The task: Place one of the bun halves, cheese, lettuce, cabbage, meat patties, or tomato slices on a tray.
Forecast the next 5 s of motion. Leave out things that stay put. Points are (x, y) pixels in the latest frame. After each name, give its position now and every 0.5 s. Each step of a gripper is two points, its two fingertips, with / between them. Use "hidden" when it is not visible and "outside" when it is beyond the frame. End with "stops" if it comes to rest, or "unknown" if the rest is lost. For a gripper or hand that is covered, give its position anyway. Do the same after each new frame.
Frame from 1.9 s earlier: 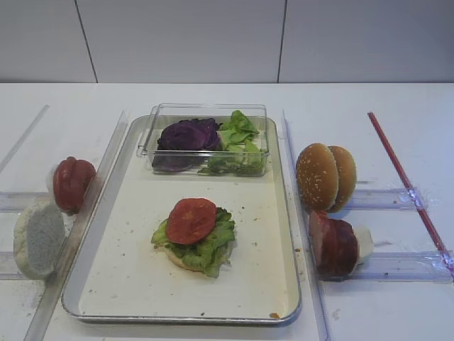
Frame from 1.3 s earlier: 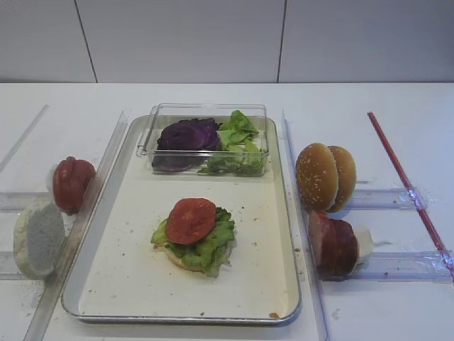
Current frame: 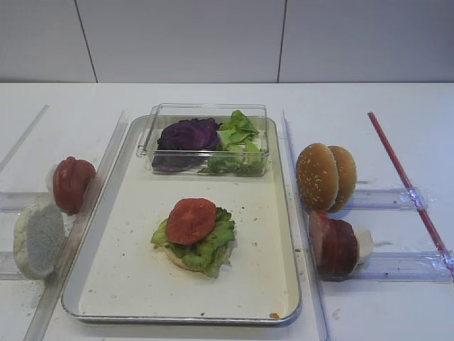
robot's right gripper: outside outside outside outside outside (431, 85)/outside (362, 143)/(398, 151) (327, 189)/(361, 193) (307, 216)/(341, 219) (311, 227)/(343, 230) (313, 233)/(337, 235)

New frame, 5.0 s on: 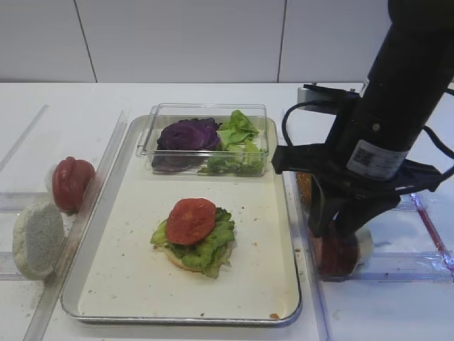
round pink meat slice: (319, 240) (320, 240) (320, 241) (321, 241) (318, 234) (312, 221) (312, 204) (304, 192) (277, 171) (242, 167) (214, 169)
robot's right gripper: (312, 232)/(336, 235) (306, 221)/(328, 223) (307, 228)/(326, 229) (312, 228)/(321, 228) (313, 217)/(322, 217) (307, 205)/(316, 205) (306, 186)/(315, 187) (305, 179)/(314, 180) (274, 149)/(283, 150) (233, 145)/(240, 148) (205, 144)/(211, 148)

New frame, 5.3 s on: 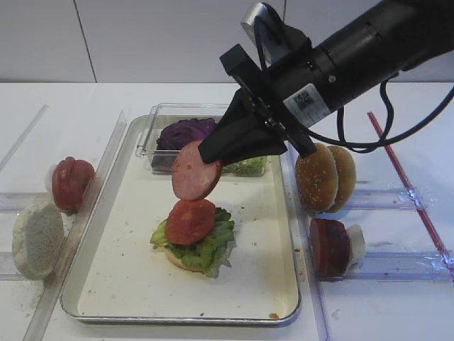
round pink meat slice: (196, 170) (192, 189) (192, 193) (191, 200) (189, 210) (189, 218) (191, 219) (193, 221) (197, 223) stops
robot's right gripper: (202, 153)/(208, 158) (196, 171)/(201, 176) (200, 181)/(205, 185) (202, 181)/(207, 185) (197, 196)/(202, 200) (198, 201)/(203, 205) (191, 196)/(210, 209) (187, 196)/(209, 213) (198, 211)/(223, 225) (207, 210)/(233, 223) (211, 190)/(238, 203)

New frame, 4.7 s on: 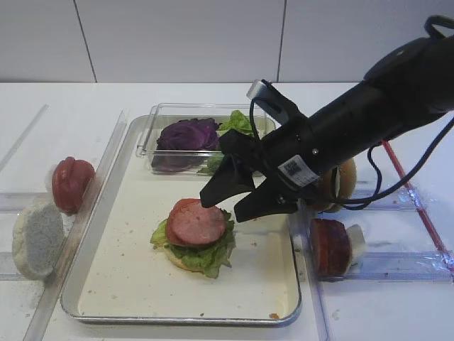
robot's right gripper: (207, 199)/(233, 212) (214, 188)/(243, 200) (236, 187)/(267, 195) (256, 156)/(286, 160) (286, 163)/(316, 162) (350, 146)/(383, 142) (427, 154)/outside outside outside outside outside

